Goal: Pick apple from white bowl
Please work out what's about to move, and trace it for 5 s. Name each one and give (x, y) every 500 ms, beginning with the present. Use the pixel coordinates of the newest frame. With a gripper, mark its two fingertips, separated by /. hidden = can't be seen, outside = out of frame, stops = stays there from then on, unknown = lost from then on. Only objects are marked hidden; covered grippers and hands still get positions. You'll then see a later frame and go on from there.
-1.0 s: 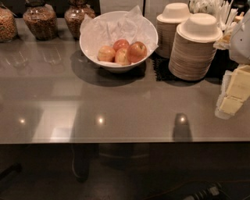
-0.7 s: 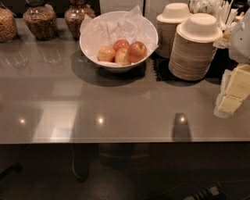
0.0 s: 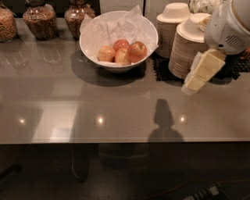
robot gripper: (187, 91)/(200, 28) (161, 72)/(179, 19) (137, 58)/(157, 14) (136, 59)/(156, 18) (133, 59)/(153, 21) (129, 59)/(148, 25) (125, 59)/(143, 29) (126, 60)/(143, 32) (127, 62)/(143, 36) (127, 64)/(143, 39) (127, 64)/(143, 42)

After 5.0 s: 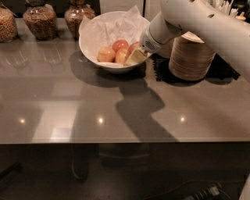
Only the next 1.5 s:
red apple: (137, 52) (137, 52) (137, 46) (138, 41)
robot gripper: (127, 64)/(143, 42) (130, 62)/(142, 44) (130, 58)/(143, 39) (131, 53)/(145, 33)

